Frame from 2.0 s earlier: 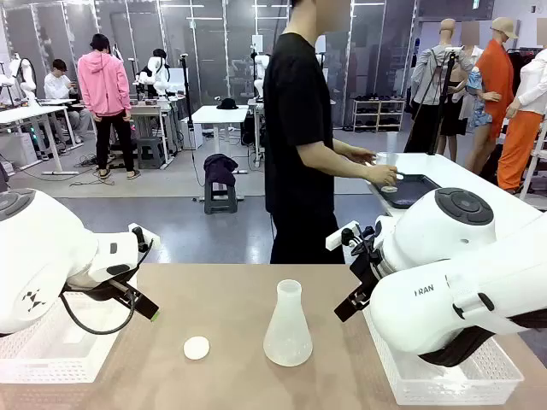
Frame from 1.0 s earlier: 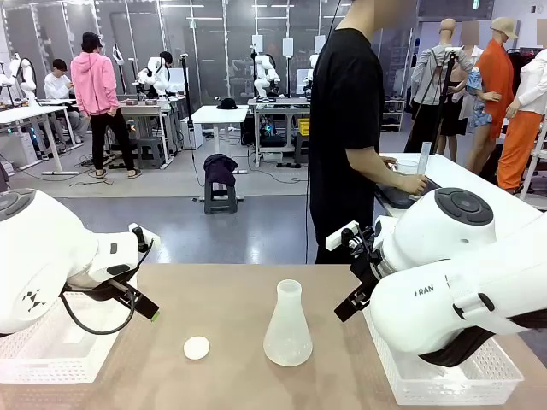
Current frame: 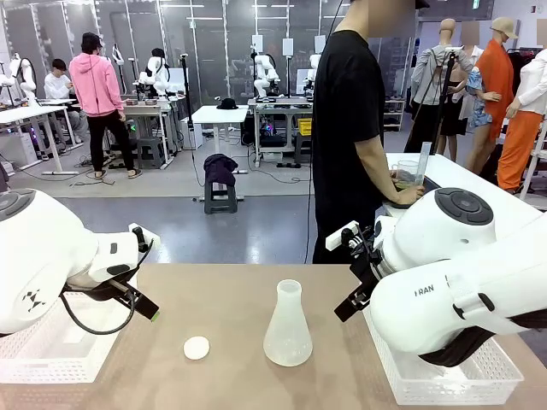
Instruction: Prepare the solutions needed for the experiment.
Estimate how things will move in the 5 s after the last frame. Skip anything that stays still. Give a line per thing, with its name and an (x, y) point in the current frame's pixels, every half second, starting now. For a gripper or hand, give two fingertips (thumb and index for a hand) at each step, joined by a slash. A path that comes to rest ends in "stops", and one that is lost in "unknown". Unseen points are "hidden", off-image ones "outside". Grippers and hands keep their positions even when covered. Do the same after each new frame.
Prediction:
plastic graduated cylinder: (421, 170) (421, 170) (421, 170) (421, 170) (421, 170) (414, 168) (405, 166) (387, 164) (329, 161) (262, 169) (244, 181)
clear plastic beaker with handle: (408, 174) (408, 174) (408, 174) (408, 174) (408, 174) (407, 172) (405, 169) (399, 167) (371, 171) (312, 180) (301, 195)
hand on the left: (420, 187)/(424, 191) (420, 187)/(424, 191) (419, 187)/(424, 191) (418, 188)/(422, 192) (412, 188)/(416, 194) (408, 183)/(412, 190) (403, 178)/(408, 184) (388, 173)/(393, 179) (329, 170)/(332, 179) (265, 176)/(265, 186) (250, 188)/(247, 201)
hand on the right: (396, 174)/(397, 179) (396, 174)/(397, 179) (396, 174)/(397, 179) (396, 174)/(397, 179) (394, 169)/(397, 174) (393, 164)/(396, 169) (393, 158)/(395, 164) (389, 154)/(393, 160) (373, 156)/(381, 159) (318, 163)/(328, 169) (309, 175)/(319, 182)
robot's left gripper: (152, 314)/(125, 295) (152, 314)/(125, 295) (151, 312)/(124, 293) (149, 289)/(122, 271) (138, 279)/(119, 258) (138, 280)/(119, 259) (145, 275)/(130, 255) (139, 276)/(125, 263) (133, 274)/(123, 274) (131, 273)/(121, 277) (105, 246)/(111, 269)
robot's right gripper: (370, 294)/(342, 316) (370, 294)/(342, 316) (371, 294)/(342, 315) (375, 269)/(346, 291) (381, 254)/(354, 274) (380, 254)/(353, 274) (366, 255)/(339, 275) (367, 255)/(340, 273) (374, 264)/(344, 275) (375, 266)/(343, 274) (375, 268)/(347, 257)

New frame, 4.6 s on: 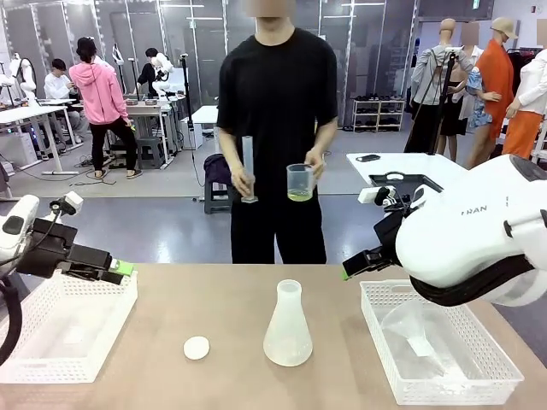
plastic graduated cylinder: (249, 170) (243, 184) (237, 197) (232, 206) (226, 213) (220, 218) (212, 221) (213, 223) (215, 222) (218, 222) (221, 222)
clear plastic beaker with handle: (300, 182) (301, 199) (303, 215) (301, 225) (297, 230) (294, 233) (293, 227) (295, 233) (291, 238) stops
hand on the left: (252, 177)/(251, 188) (249, 191)/(246, 204) (246, 205)/(240, 221) (241, 215)/(234, 232) (235, 221)/(228, 240) (228, 226)/(223, 247) (220, 229)/(217, 250) (221, 231)/(218, 253) (225, 228)/(221, 251) (229, 228)/(224, 250) (231, 228)/(225, 251)
hand on the right: (307, 165)/(317, 171) (309, 178)/(320, 184) (311, 191)/(323, 198) (310, 199)/(322, 206) (306, 203)/(319, 210) (302, 205)/(315, 212) (298, 201)/(311, 206) (299, 205)/(312, 210) (299, 209)/(312, 216) (300, 212)/(313, 219) (298, 212)/(310, 220)
robot's left gripper: (130, 270)/(121, 277) (101, 241)/(110, 267) (104, 238)/(117, 266) stops
robot's right gripper: (377, 267)/(345, 274) (372, 264)/(347, 248) (362, 263)/(343, 242) (376, 269)/(350, 253) (386, 266)/(356, 256) (387, 269)/(359, 264) (394, 276)/(386, 292) (394, 276)/(387, 293) (399, 277)/(412, 302) (399, 290)/(419, 314) (402, 301)/(427, 319)

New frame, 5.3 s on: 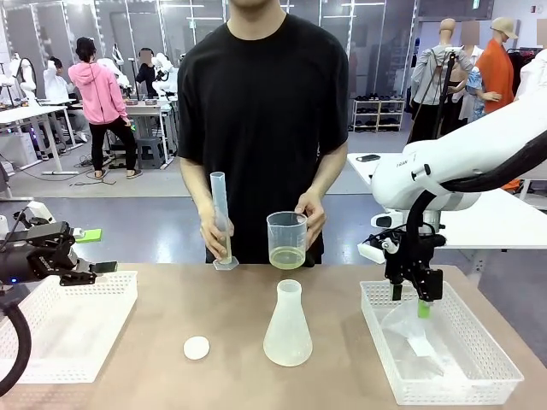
clear plastic funnel: (412, 331) (412, 330) (413, 328) (413, 319) (414, 287) (415, 240) (416, 221) (415, 222) (352, 221) (288, 220) (289, 223)
robot's right gripper: (400, 304)/(421, 318) (406, 314)/(416, 320) (414, 318)/(415, 319) (417, 314)/(418, 315) (415, 276)/(415, 278) (418, 224)/(418, 226) (420, 224)/(420, 226) (418, 224)/(418, 226) (351, 222)/(351, 225) (301, 226)/(302, 229) (303, 229)/(304, 232)

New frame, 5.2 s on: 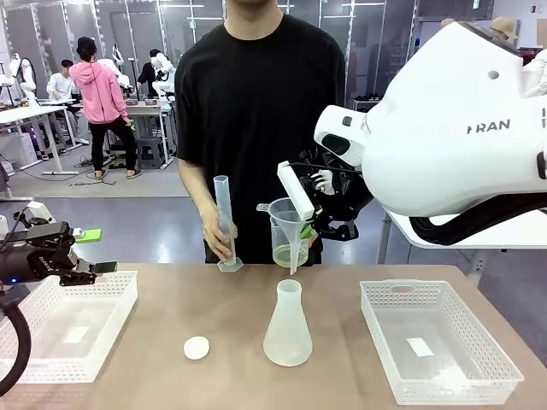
clear plastic funnel: (290, 225) (288, 233) (287, 243) (285, 256) (285, 265) (285, 273) (286, 278) stops
clear plastic beaker with handle: (290, 239) (290, 239) (290, 239) (289, 238) (289, 238) (289, 237) (291, 237) (295, 236) (296, 235) (294, 232) (299, 229)
hand on the right: (300, 210)/(312, 219) (300, 210)/(312, 219) (300, 210)/(312, 218) (299, 209)/(311, 217) (299, 208)/(311, 217) (298, 208)/(311, 216) (300, 208)/(313, 216) (303, 207)/(316, 215) (304, 206)/(317, 214) (303, 203)/(315, 212) (308, 198)/(321, 206)
robot's right gripper: (302, 231)/(304, 233) (300, 240)/(302, 243) (298, 250)/(299, 253) (295, 261)/(296, 264) (295, 275)/(296, 278) (294, 278)/(297, 285) (291, 269)/(305, 296) (290, 268)/(306, 297) (290, 268)/(306, 297) (274, 272)/(291, 301) (296, 251)/(314, 280)

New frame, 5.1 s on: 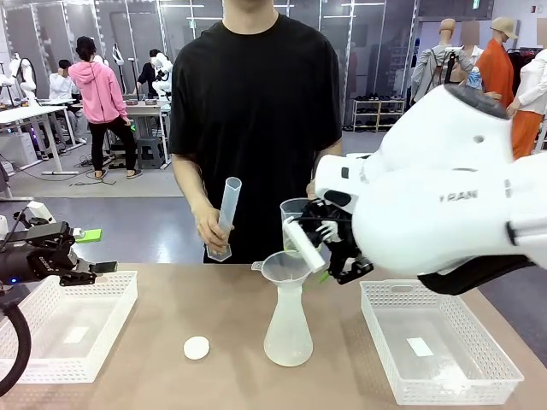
plastic graduated cylinder: (226, 220) (232, 226) (239, 233) (240, 233) (239, 230) (239, 228) (240, 225) (241, 222) (242, 221) (239, 220) (229, 217)
clear plastic beaker with handle: (300, 228) (310, 229) (321, 230) (324, 229) (325, 228) (325, 227) (325, 226) (324, 226) (324, 225) (321, 225) (309, 230)
hand on the left: (232, 228)/(225, 245) (232, 225)/(226, 244) (232, 221)/(226, 242) (232, 218)/(225, 239) (232, 215)/(223, 236) (232, 212)/(223, 232) (232, 208)/(222, 228) (232, 204)/(221, 223) (233, 203)/(222, 222) (232, 209)/(226, 227) (227, 220)/(229, 237)
hand on the right: (309, 196)/(322, 205) (314, 198)/(326, 204) (318, 200)/(329, 203) (315, 200)/(327, 203) (312, 199)/(324, 202) (308, 200)/(319, 202) (303, 201)/(313, 202) (294, 204)/(303, 202) (291, 204)/(299, 201) (305, 200)/(313, 202) (321, 200)/(328, 209)
robot's right gripper: (304, 248)/(322, 277) (360, 234)/(373, 267) (408, 228)/(405, 254) (405, 230)/(403, 256) (417, 250)/(411, 257) (424, 260)/(422, 248) (425, 266)/(423, 247) (421, 256)/(419, 234) stops

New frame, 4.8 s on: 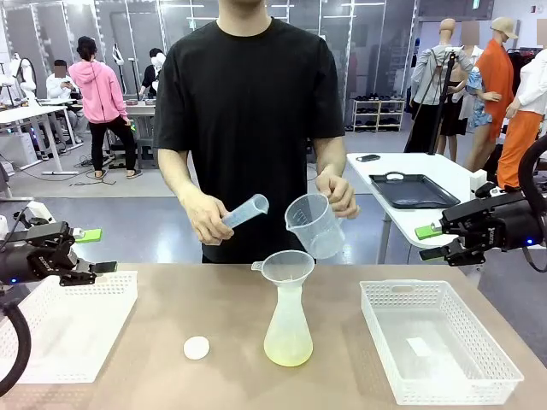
plastic graduated cylinder: (235, 218) (219, 217) (210, 219) (229, 227) (290, 243) (351, 259) (389, 271) (391, 276) stops
clear plastic beaker with handle: (315, 225) (298, 236) (296, 233) (313, 240) (359, 263) (405, 285) (433, 300) stops
hand on the left: (229, 217)/(232, 234) (224, 225)/(224, 243) (216, 226)/(215, 244) (235, 233)/(234, 250) (295, 249)/(294, 266) (355, 265)/(355, 281) (368, 265)/(366, 280) (309, 242)/(305, 255) (233, 249)/(228, 259) (200, 259)/(194, 269) (202, 260)/(197, 270)
hand on the right: (326, 195)/(332, 202) (315, 208)/(320, 220) (307, 205)/(316, 216) (321, 213)/(332, 222) (367, 235)/(378, 242) (413, 257)/(424, 262) (428, 263)/(439, 266) (397, 244)/(409, 244) (343, 247)/(350, 251) (316, 255)/(320, 262) (317, 256)/(322, 263)
robot's right gripper: (421, 256)/(417, 234) (421, 256)/(417, 234) (421, 256)/(417, 235) (419, 257)/(415, 236) (399, 238)/(387, 223) (383, 231)/(363, 223) (392, 230)/(372, 220) (369, 229)/(347, 222) (338, 233)/(314, 229) (327, 245)/(302, 243) (321, 260)/(296, 259)

